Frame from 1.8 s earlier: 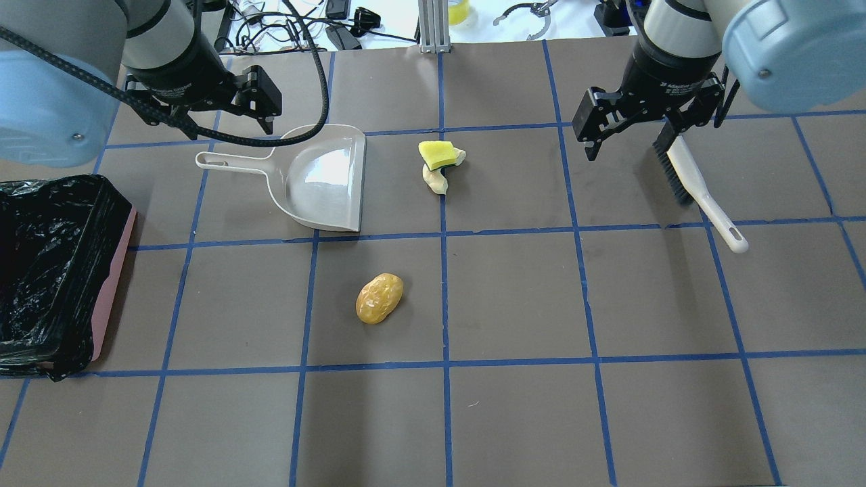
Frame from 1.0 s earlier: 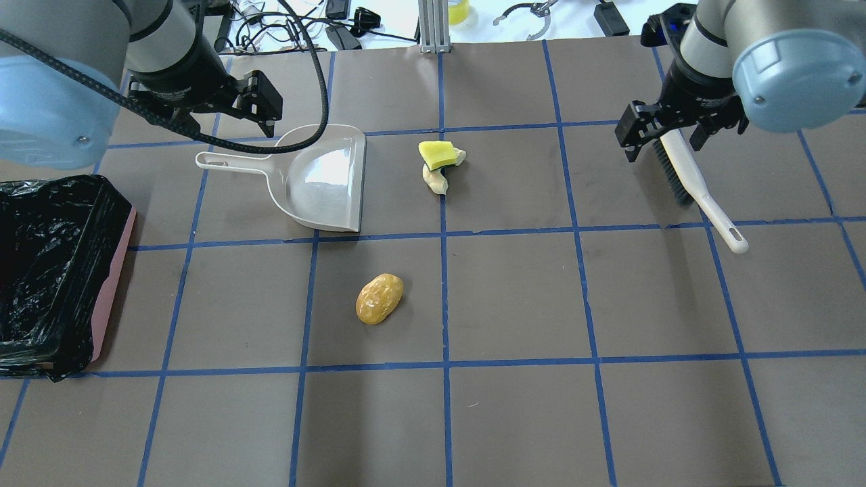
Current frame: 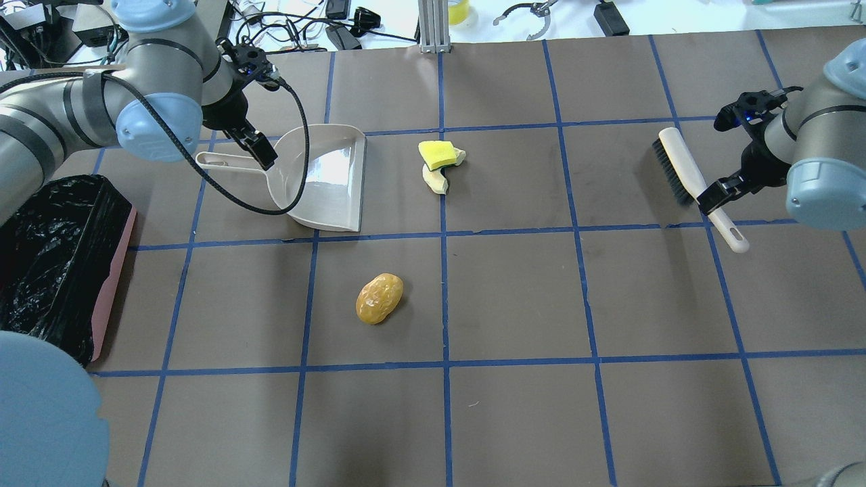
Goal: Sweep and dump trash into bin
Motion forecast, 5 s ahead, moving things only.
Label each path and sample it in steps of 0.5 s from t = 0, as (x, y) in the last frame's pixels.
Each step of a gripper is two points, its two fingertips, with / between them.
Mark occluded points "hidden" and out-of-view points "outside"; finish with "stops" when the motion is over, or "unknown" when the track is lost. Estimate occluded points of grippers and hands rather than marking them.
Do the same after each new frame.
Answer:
white hand brush with black bristles: (694, 184) (694, 184) (694, 184) (694, 184) (690, 185) (686, 186) (689, 178) (665, 165) (604, 163) (528, 169) (496, 168)
robot's left gripper: (235, 138)/(268, 167) (229, 139)/(235, 178) (237, 138)/(235, 179) (241, 143)/(239, 183) (243, 157)/(242, 178) stops
robot's right gripper: (703, 211)/(748, 191) (699, 230)/(739, 211) (700, 230)/(738, 212) (701, 232)/(735, 216) (705, 232)/(732, 220) (712, 230)/(725, 224) (717, 224)/(729, 219) (691, 205)/(706, 202) (598, 210)/(614, 209) (521, 211)/(536, 212) (486, 205)/(500, 206)

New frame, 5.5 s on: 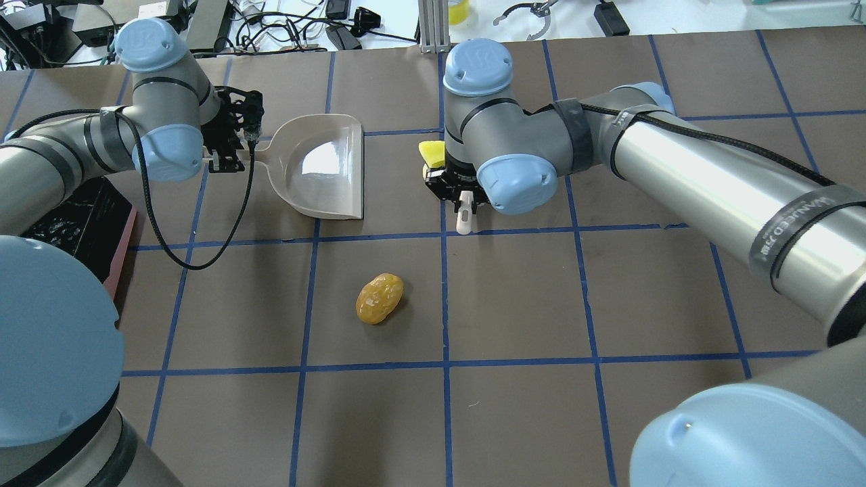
beige dustpan: (302, 166) (302, 167) (302, 168) (302, 169) (302, 169) (301, 169) (297, 174) (294, 212) (292, 252) (290, 292) (289, 293)
white hand brush with black bristles: (467, 168) (433, 170) (398, 174) (369, 177) (341, 179) (341, 174) (400, 169) (406, 218) (409, 270) (413, 322) (382, 323)
yellow and green sponge: (437, 154) (401, 156) (365, 161) (337, 164) hidden (304, 164) (302, 170) (300, 206) (297, 244) (295, 281) (285, 283)
pale curved food scrap: (441, 170) hidden hidden hidden hidden hidden (322, 188) (321, 224) (320, 262) (319, 300) (311, 297)
robot's left gripper: (242, 156)/(241, 171) (242, 158)/(241, 173) (242, 160)/(241, 175) (242, 160)/(241, 174) (242, 159)/(241, 174) (241, 159)/(240, 173) (236, 162)/(234, 176) (214, 210)/(211, 226) (215, 265)/(211, 282) (221, 274)/(217, 292) (220, 270)/(216, 288)
robot's right gripper: (458, 209)/(472, 211) (423, 216)/(436, 218) (379, 214)/(393, 217) (354, 219)/(368, 223) (319, 219)/(333, 224) (322, 214)/(337, 219) (384, 214)/(400, 219) (445, 296)/(463, 300) (423, 351)/(440, 356) (393, 376)/(409, 379) (370, 368)/(386, 372)

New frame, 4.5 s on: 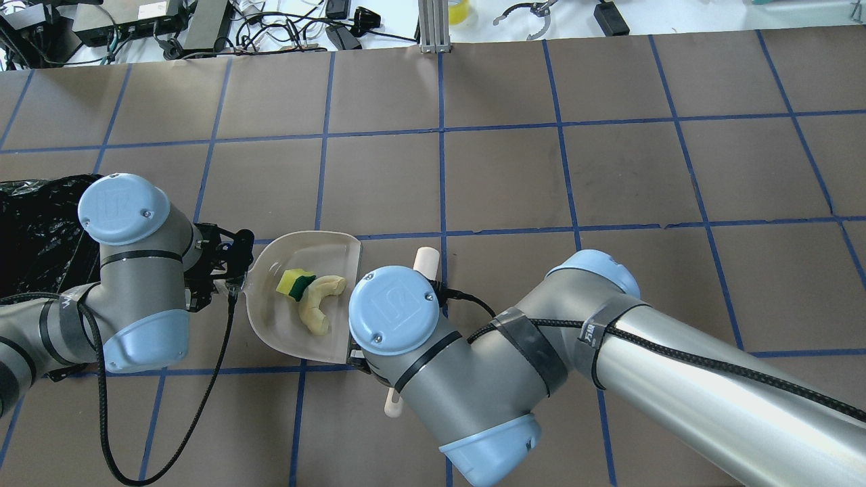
beige dustpan: (290, 295) (288, 293) (287, 292) (286, 290) (286, 288) (282, 266) (223, 223) (147, 176) (57, 191) (8, 227) (1, 238)
white hand brush with black bristles: (413, 326) (380, 323) (347, 321) (328, 318) (342, 303) (383, 275) (478, 227) (588, 174) (668, 149) (696, 145) (694, 163)
yellow and green sponge: (295, 284) (285, 282) (274, 281) (267, 278) hidden (265, 257) (203, 229) (122, 193) (29, 211) hidden hidden
pale curved food scrap: (319, 303) (311, 297) (302, 291) (293, 285) hidden (294, 262) (236, 230) (161, 188) (62, 203) hidden hidden
golden potato: hidden hidden (322, 279) (319, 274) (319, 269) (318, 253) (255, 207) (173, 153) (75, 167) (6, 211) hidden
robot's left gripper: (221, 274)/(217, 292) (220, 270)/(216, 288) (219, 269)/(215, 287) (218, 267)/(214, 285) (216, 267)/(213, 284) (217, 256)/(214, 274) (171, 219)/(171, 237) (73, 197)/(76, 214) outside outside outside
robot's right gripper: (393, 376)/(409, 379) (366, 367)/(382, 371) (326, 364)/(341, 368) (297, 366)/(313, 371) (322, 350)/(338, 354) (359, 326)/(375, 328) (453, 270)/(469, 271) (588, 216)/(603, 215) (689, 187)/(703, 185) (705, 186)/(720, 185) (702, 203)/(717, 202)

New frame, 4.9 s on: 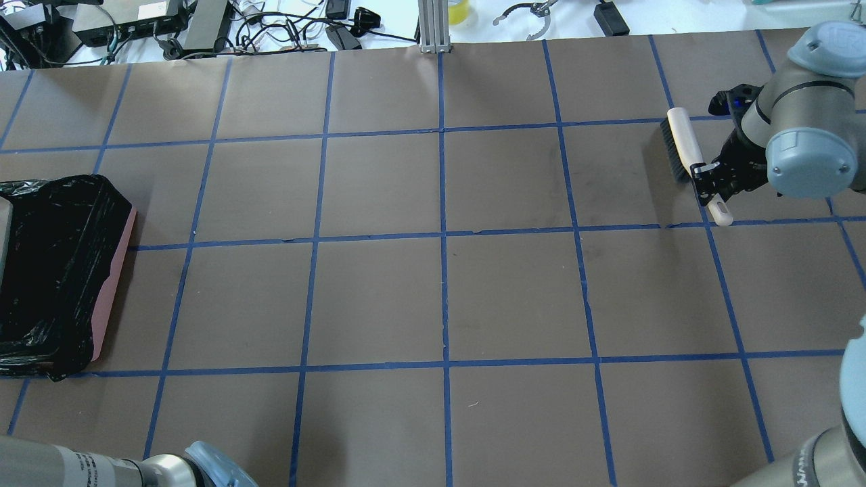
beige dustpan: (1, 238) hidden hidden hidden (111, 99) (213, 122) (272, 149) (296, 162) (303, 166) stops
yellow and green sponge: hidden (30, 249) (45, 248) (61, 248) (70, 248) (70, 248) (70, 248) hidden hidden hidden hidden
robot's left gripper: outside outside outside outside (24, 73)/(24, 93) (153, 117)/(152, 134) (218, 143)/(216, 157) (239, 150)/(237, 164) (245, 156)/(242, 169) (244, 145)/(239, 178) (250, 112)/(253, 149)
robot's right gripper: (702, 202)/(717, 201) (702, 205)/(717, 204) (695, 205)/(723, 203) (694, 196)/(731, 194) (709, 160)/(755, 157) (707, 124)/(761, 118) (662, 116)/(723, 110) (643, 115)/(711, 112) (631, 114)/(699, 111) (613, 121)/(682, 115) (611, 122)/(680, 116)

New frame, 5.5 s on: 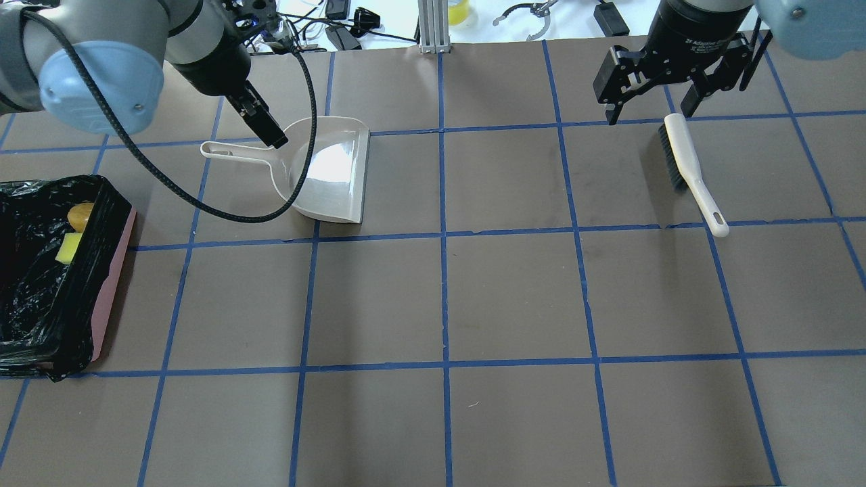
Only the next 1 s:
robot's left gripper: (254, 110)/(282, 146) (213, 167)/(270, 182) (198, 175)/(266, 172)

